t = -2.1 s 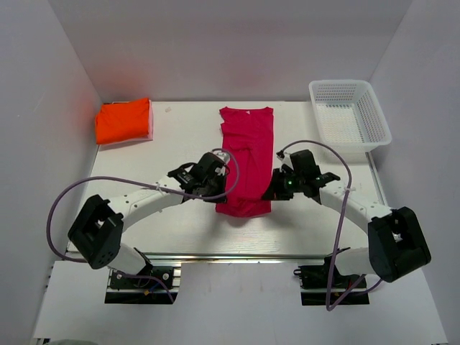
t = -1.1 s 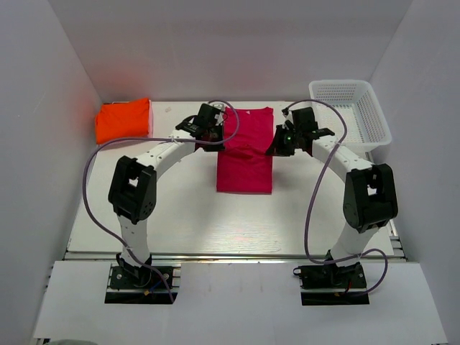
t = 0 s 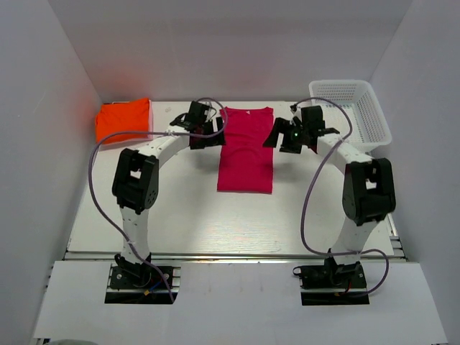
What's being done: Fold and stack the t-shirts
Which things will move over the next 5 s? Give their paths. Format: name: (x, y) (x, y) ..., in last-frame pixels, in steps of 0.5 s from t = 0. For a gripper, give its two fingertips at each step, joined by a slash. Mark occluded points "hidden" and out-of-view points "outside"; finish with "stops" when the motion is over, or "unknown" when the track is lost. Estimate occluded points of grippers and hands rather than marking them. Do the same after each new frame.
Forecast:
crimson t-shirt: (247, 151) (247, 151) (247, 151) (246, 155) (246, 168) (244, 178) (243, 179) (243, 177) (241, 172) (240, 167) (239, 166)
robot's left gripper: (205, 147)/(225, 144) (206, 185)/(226, 185) (216, 188)/(225, 188) (226, 191)/(226, 191) (226, 204)/(226, 204) (222, 199)/(222, 199) (218, 181)/(218, 181) (214, 168)/(214, 168) (213, 156)/(213, 156) (208, 147)/(214, 146) (199, 146)/(218, 144)
robot's right gripper: (263, 145)/(279, 149) (264, 184)/(279, 190) (263, 186)/(273, 191) (268, 192)/(268, 192) (275, 204)/(275, 204) (277, 194)/(277, 194) (271, 176)/(271, 176) (270, 164)/(270, 164) (267, 149)/(267, 149) (261, 140)/(264, 141) (261, 139)/(272, 144)

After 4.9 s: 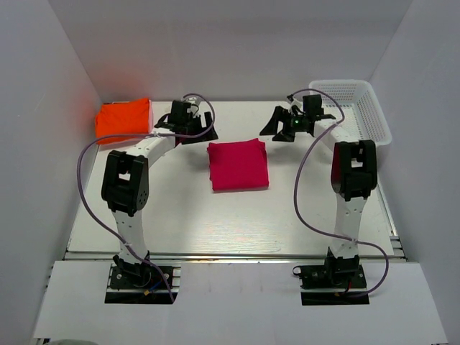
crimson t-shirt: (239, 166) (239, 166) (229, 161) (219, 157) (204, 149) (162, 126) (146, 111) (132, 113) (129, 118) stops
robot's left gripper: (199, 140)/(217, 138) (205, 167)/(221, 166) (214, 165)/(225, 165) (219, 161)/(221, 161) (187, 133)/(189, 133) (154, 103)/(155, 104) (134, 91)/(136, 92) (114, 99)/(116, 99) (96, 104)/(117, 106) (108, 103)/(131, 102) (177, 147)/(200, 149)
robot's right gripper: (260, 134)/(271, 139) (262, 162)/(274, 167) (266, 176)/(278, 179) (271, 179)/(284, 180) (273, 178)/(287, 178) (274, 177)/(289, 177) (273, 171)/(287, 172) (271, 167)/(285, 170) (270, 166)/(284, 169) (271, 165)/(285, 167) (275, 184)/(290, 184)

